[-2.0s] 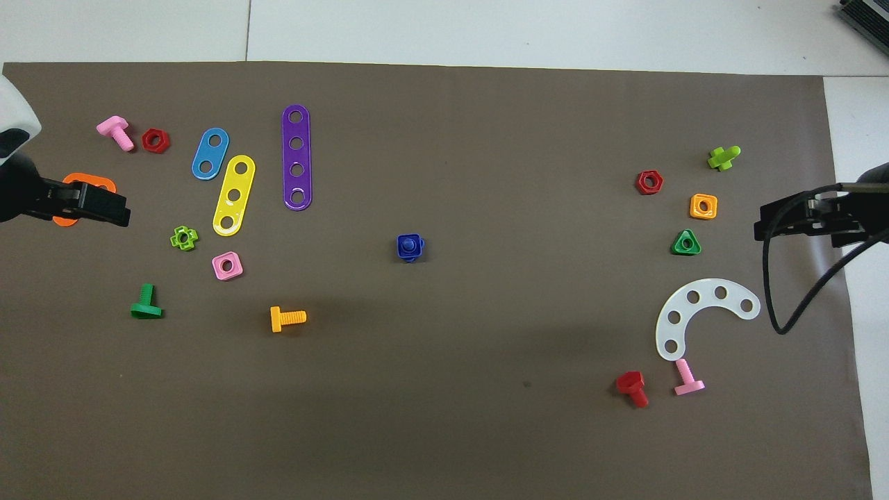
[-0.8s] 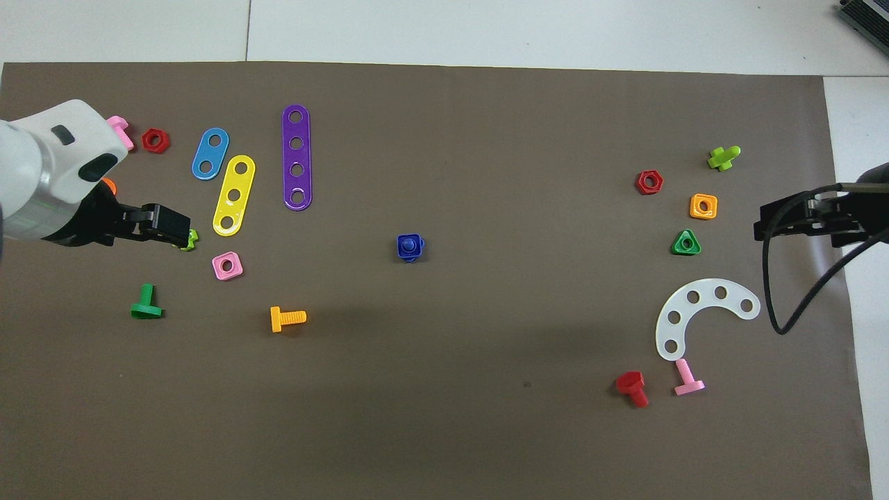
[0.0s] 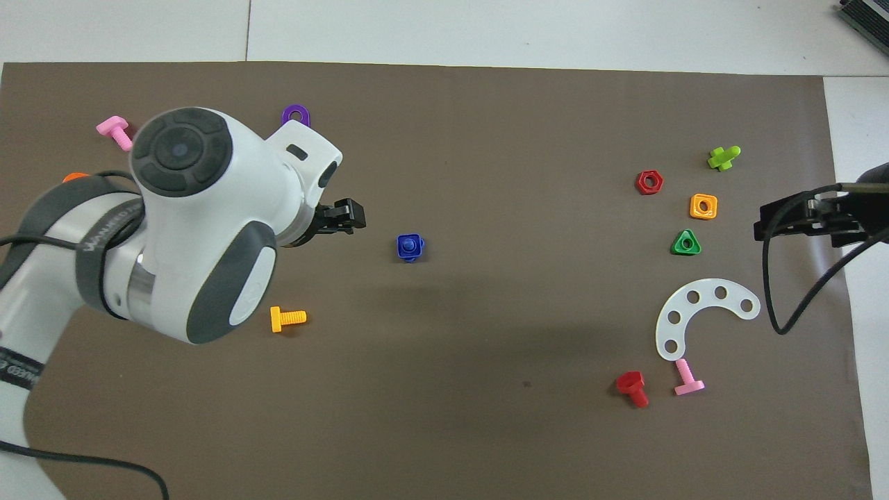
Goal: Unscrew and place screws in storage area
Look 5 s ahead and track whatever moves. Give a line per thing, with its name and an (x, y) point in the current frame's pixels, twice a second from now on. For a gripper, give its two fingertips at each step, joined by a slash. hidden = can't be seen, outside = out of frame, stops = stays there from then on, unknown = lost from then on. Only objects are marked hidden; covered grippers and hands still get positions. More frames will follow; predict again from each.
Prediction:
blue square nut: (410, 246) (410, 246) hidden hidden hidden hidden hidden hidden hidden (318, 197) (287, 217)
robot's left gripper: (366, 223)/(307, 235) (420, 227)/(370, 236) (432, 232)/(387, 239) (431, 240)/(391, 246) (427, 244)/(393, 248) (425, 244)/(396, 247) (422, 244)/(399, 247) (422, 238)/(398, 241) (420, 228)/(394, 232) (355, 197)/(329, 200) (294, 220)/(269, 218)

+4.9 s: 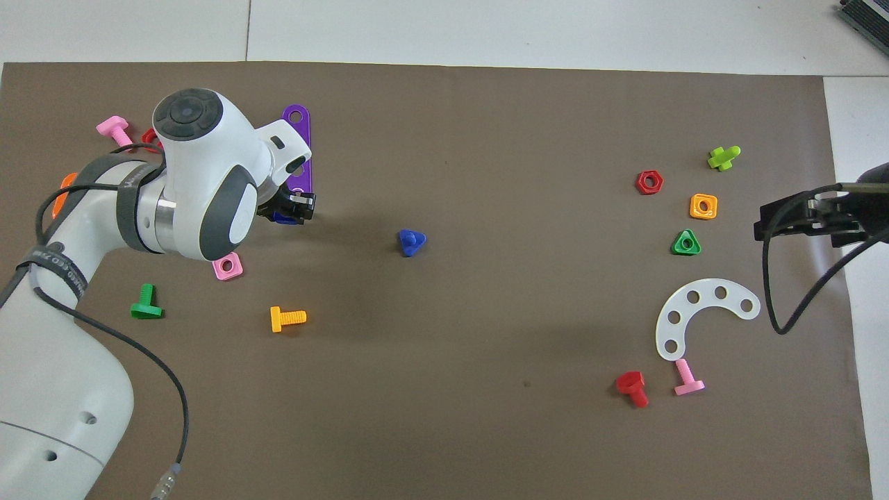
blue square nut: (288, 212) (285, 240) stops
blue triangular-head screw: (411, 242) (411, 242) (411, 242) (411, 242) hidden hidden hidden hidden hidden hidden (501, 200)
robot's left gripper: (299, 213)/(274, 211) (292, 237)/(257, 232) (237, 223)/(184, 217) (145, 236)/(86, 230) (94, 245)/(28, 240) (80, 249)/(9, 249) (88, 247)/(16, 250) (89, 247)/(16, 250) (89, 248)/(16, 251) (88, 249)/(15, 253) (80, 250)/(7, 254)
robot's right gripper: (835, 237)/(761, 231) (825, 223)/(752, 218) (680, 207)/(613, 200) (495, 219)/(439, 212) (435, 228)/(386, 225) (430, 228)/(395, 227) (427, 237)/(400, 238) (423, 234)/(400, 235) (425, 236)/(403, 238) (416, 233)/(406, 233) (495, 188)/(484, 188)

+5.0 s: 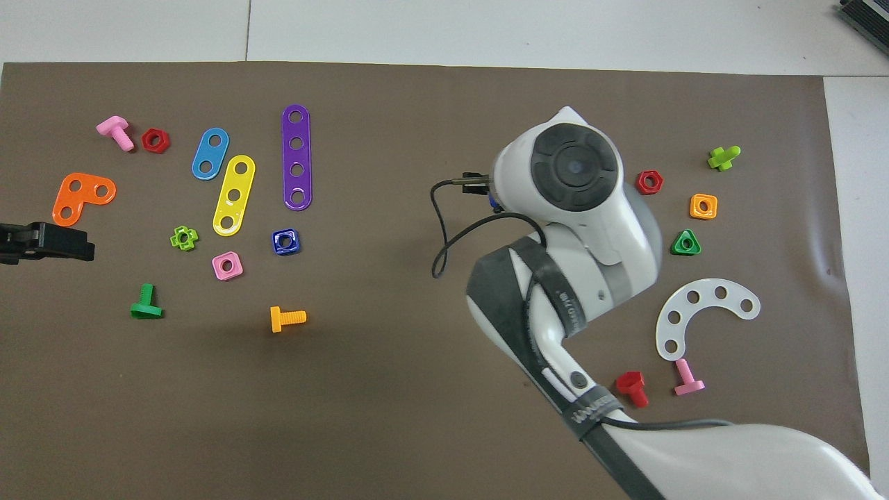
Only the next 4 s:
blue triangular-head screw: (501, 200) (623, 210) (654, 229) (651, 243) stops
robot's right gripper: (513, 186)/(502, 186) (660, 213)/(650, 213) (656, 239)/(647, 239) (662, 238)/(653, 238) (686, 226)/(645, 222) (768, 229)/(707, 221) (852, 239)/(775, 232) (842, 238)/(766, 233) (855, 239)/(778, 236)

